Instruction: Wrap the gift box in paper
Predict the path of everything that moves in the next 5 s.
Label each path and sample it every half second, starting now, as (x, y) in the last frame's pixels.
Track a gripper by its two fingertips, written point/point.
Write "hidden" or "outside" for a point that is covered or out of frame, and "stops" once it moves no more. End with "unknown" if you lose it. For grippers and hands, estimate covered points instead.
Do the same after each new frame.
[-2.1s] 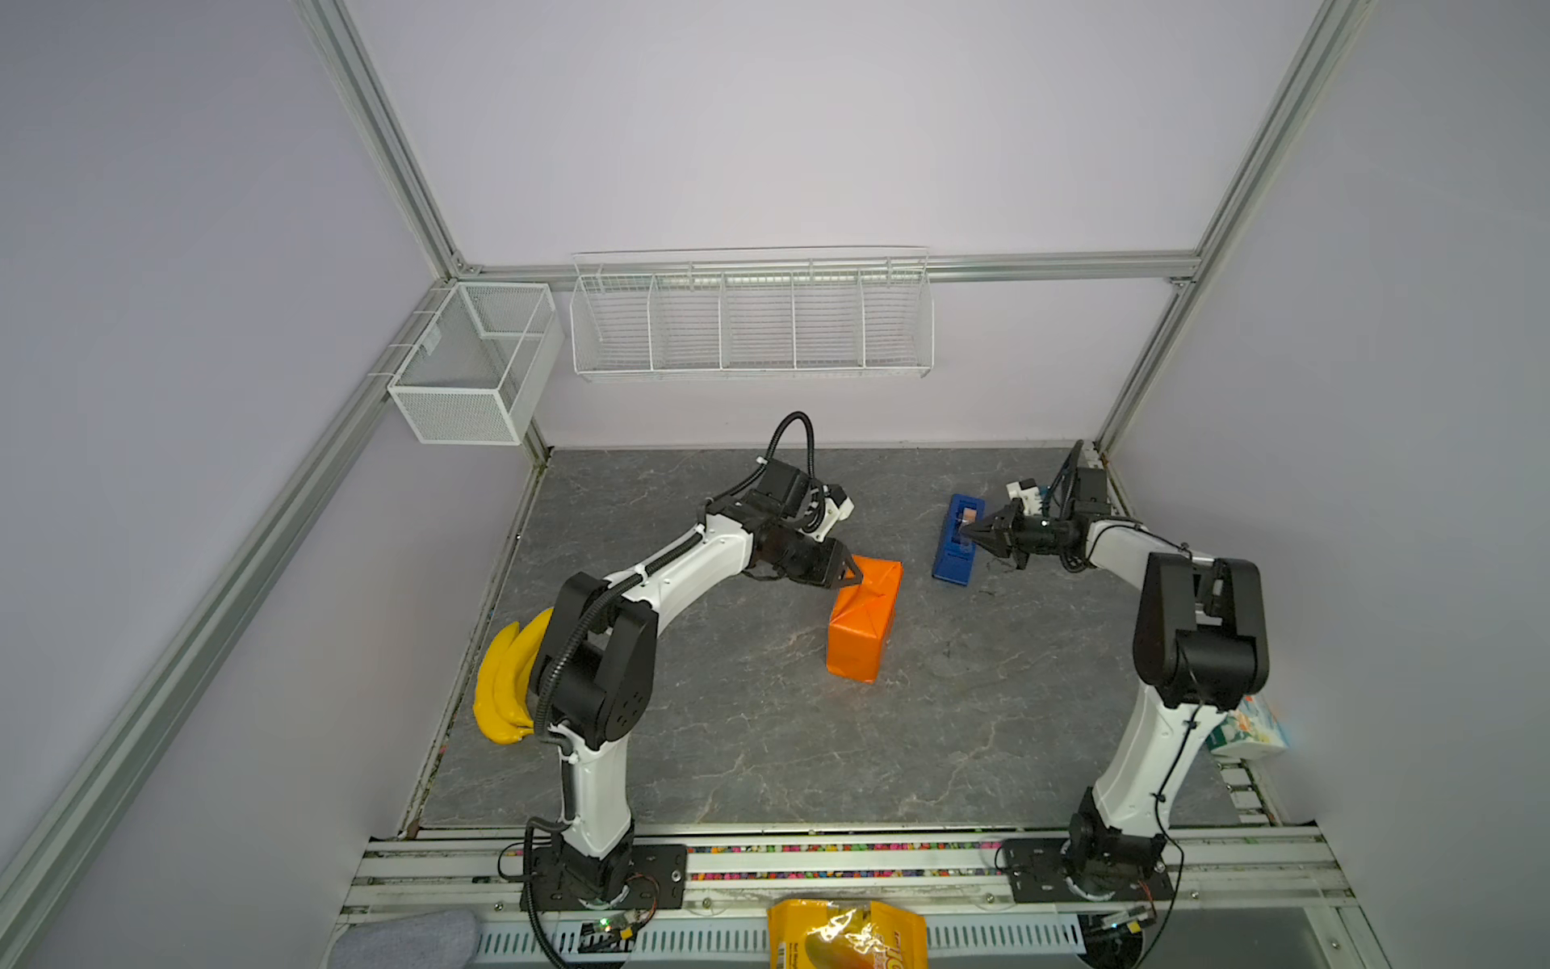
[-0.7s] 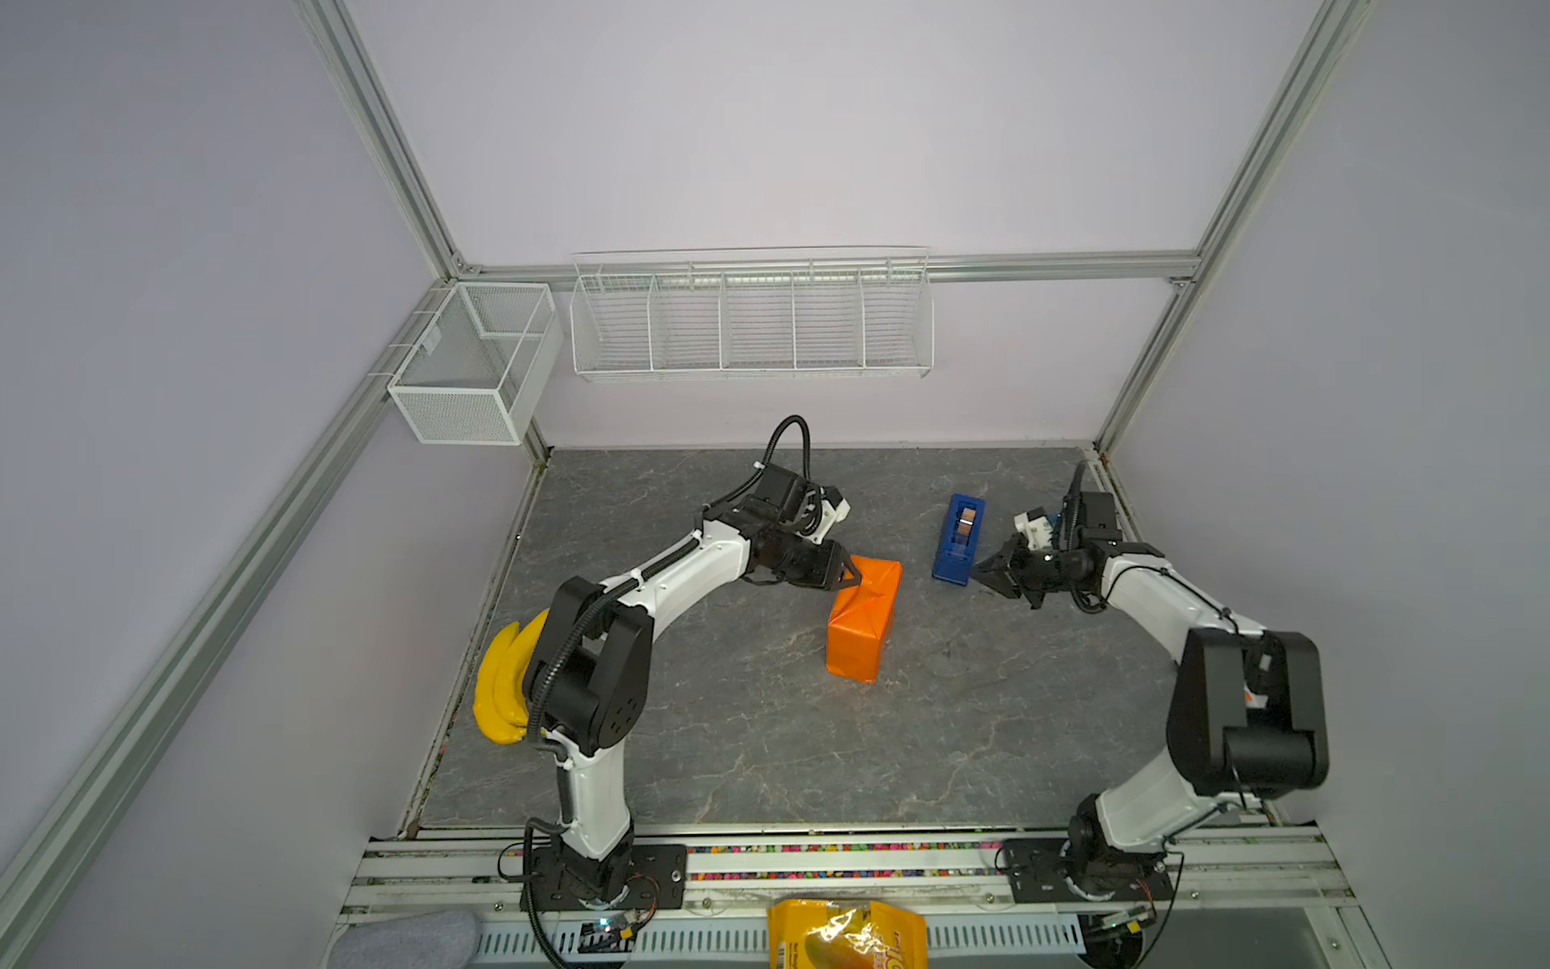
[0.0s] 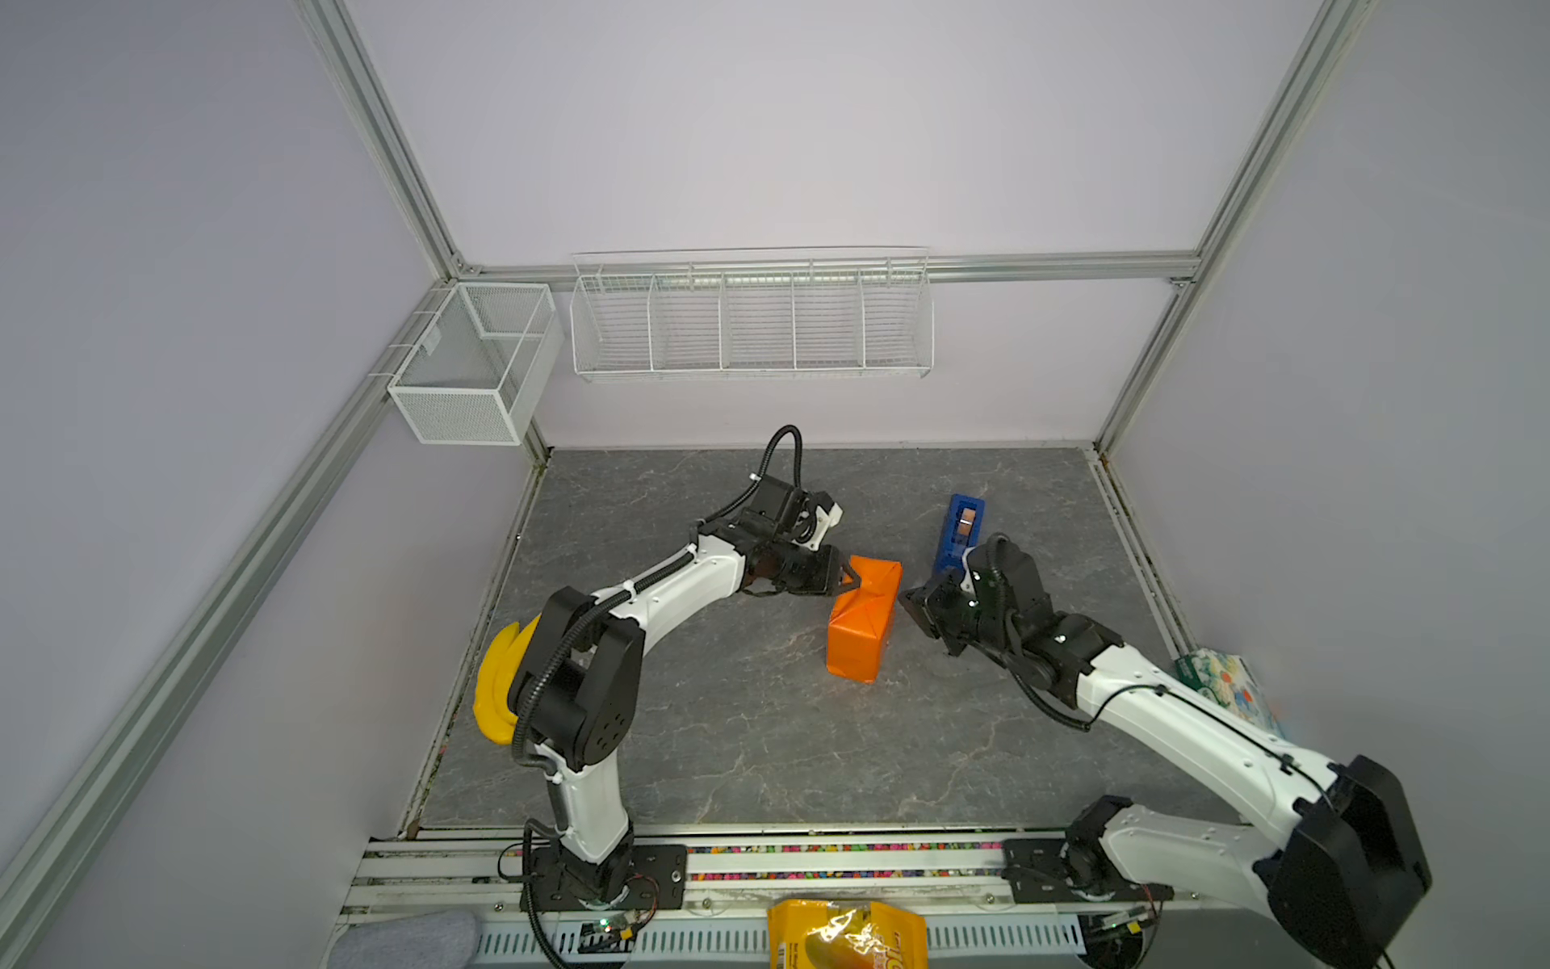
robot's left gripper: (842, 587)/(858, 587) (843, 589)/(858, 587) (844, 589)/(859, 587) (841, 590)/(859, 588) (826, 609)/(851, 606) (824, 600)/(855, 596) (830, 619)/(858, 614) stops
robot's right gripper: (900, 594)/(901, 596) (873, 586)/(874, 588) (866, 591)/(867, 593) (869, 593)/(870, 596) (867, 593)/(868, 594) (867, 593)/(868, 594) (868, 594)/(869, 596) (895, 585)/(900, 596) (943, 597)/(951, 608) (852, 588)/(854, 589) (889, 592)/(891, 593)

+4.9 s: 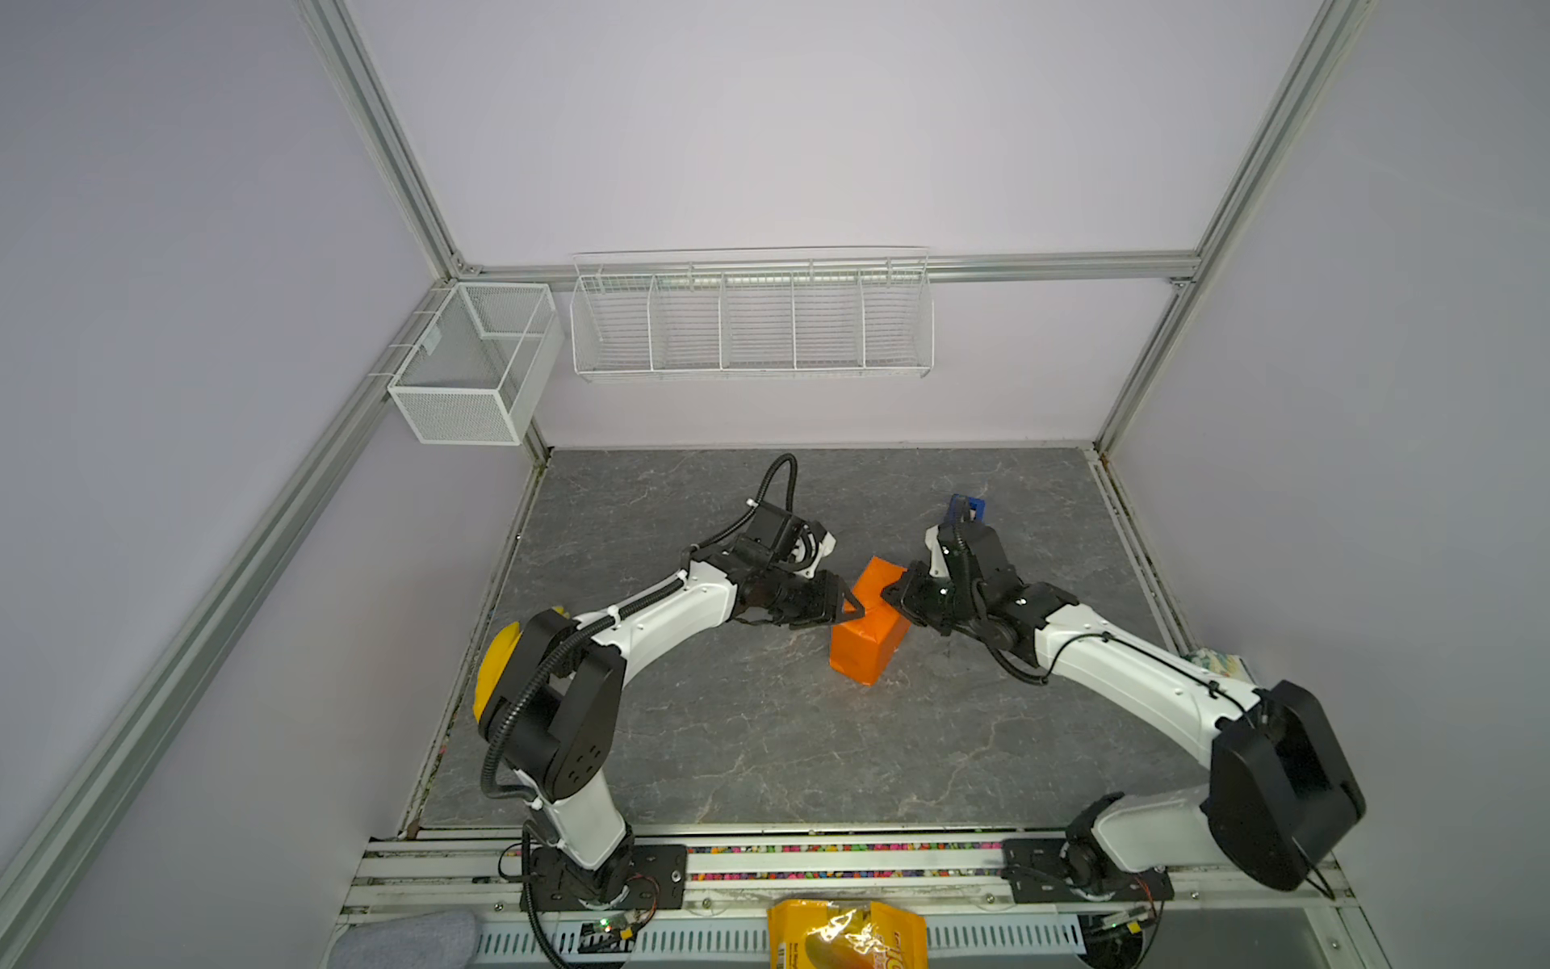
orange wrapped gift box: (874, 620) (874, 620) (874, 620) (874, 620) (859, 609) (833, 577) (819, 570) (815, 577) (823, 574) stops
robot's left gripper: (836, 618)/(860, 614) (834, 618)/(859, 614) (822, 572)/(878, 576) (843, 602)/(900, 623) (842, 593)/(889, 609) (789, 574)/(826, 563) (792, 573)/(822, 549) (765, 597)/(808, 576) (780, 596)/(819, 577) (783, 565)/(824, 552) (673, 558)/(729, 551)
robot's right gripper: (883, 593)/(885, 594) (925, 594)/(926, 595) (961, 591)/(963, 593) (982, 587)/(983, 588) (983, 588)/(985, 590) (982, 589)/(983, 591) (982, 588)/(983, 589) (1005, 580)/(1007, 582) (1024, 580)/(1027, 582) (1040, 578)/(1053, 589) (1051, 564)/(1101, 591)

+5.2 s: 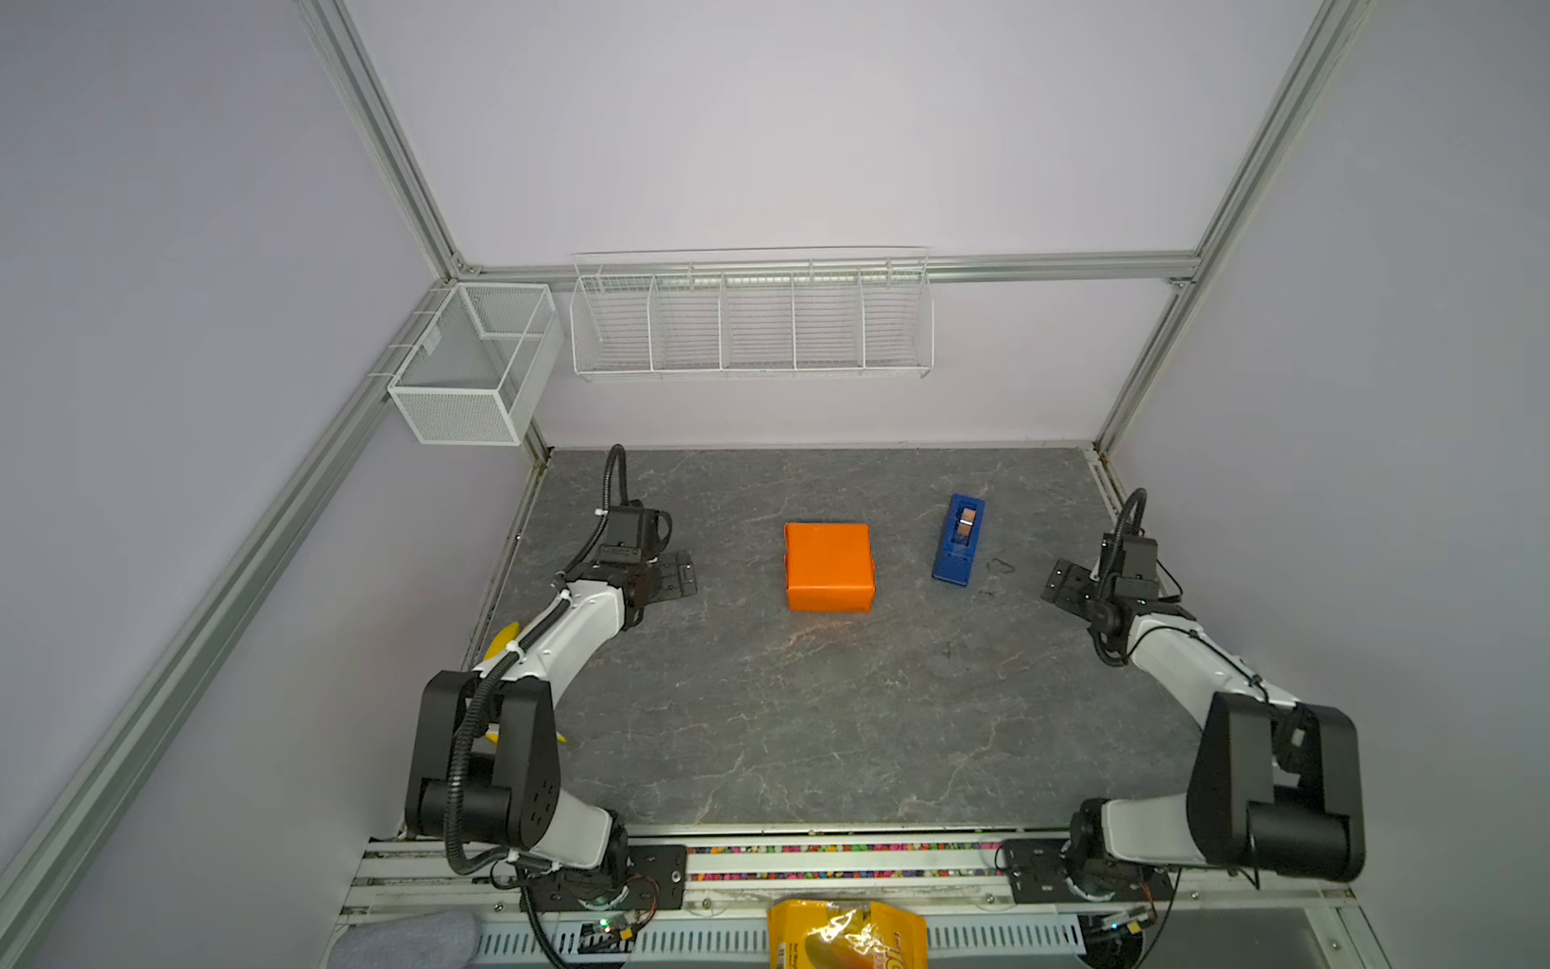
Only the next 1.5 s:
robot's left gripper: (626, 581)/(685, 571) (585, 595)/(645, 584) (588, 571)/(648, 561) (593, 572)/(653, 565)
robot's right gripper: (1055, 577)/(1108, 600) (1037, 578)/(1091, 590) (1016, 575)/(1068, 579) (1015, 574)/(1067, 577)

